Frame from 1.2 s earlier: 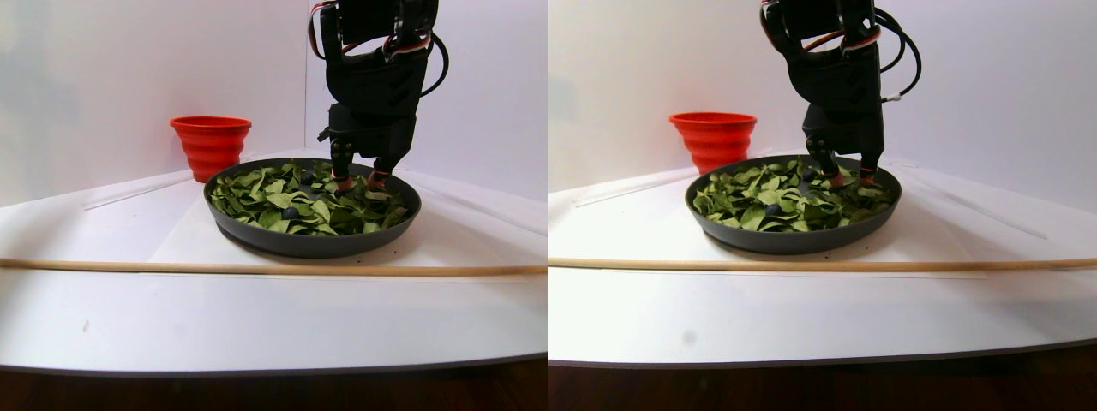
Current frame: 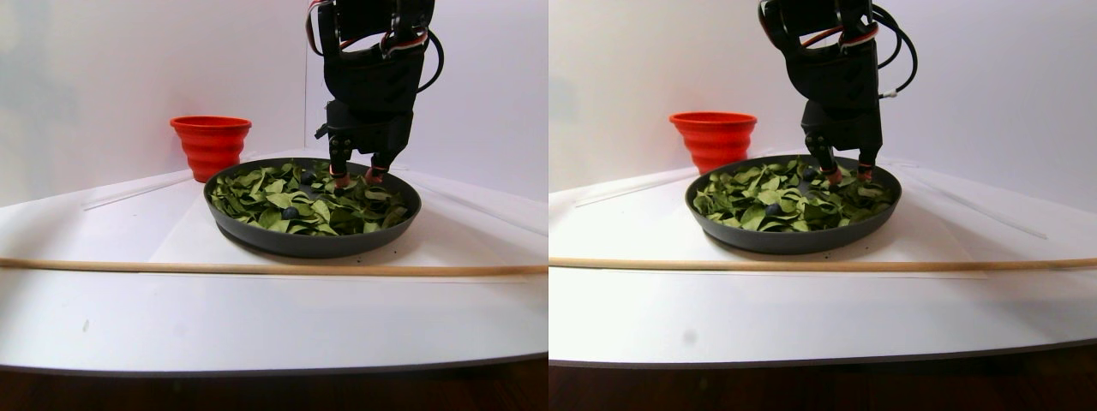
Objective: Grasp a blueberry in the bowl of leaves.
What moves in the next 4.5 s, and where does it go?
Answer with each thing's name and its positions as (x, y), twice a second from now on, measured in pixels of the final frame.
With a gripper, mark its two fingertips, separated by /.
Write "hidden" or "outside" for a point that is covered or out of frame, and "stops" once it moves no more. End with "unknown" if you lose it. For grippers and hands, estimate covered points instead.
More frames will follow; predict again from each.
black robot gripper: (341, 185)/(374, 185) (337, 177)/(367, 174) (328, 180)/(361, 177) (326, 182)/(359, 179) (326, 187)/(359, 186) stops

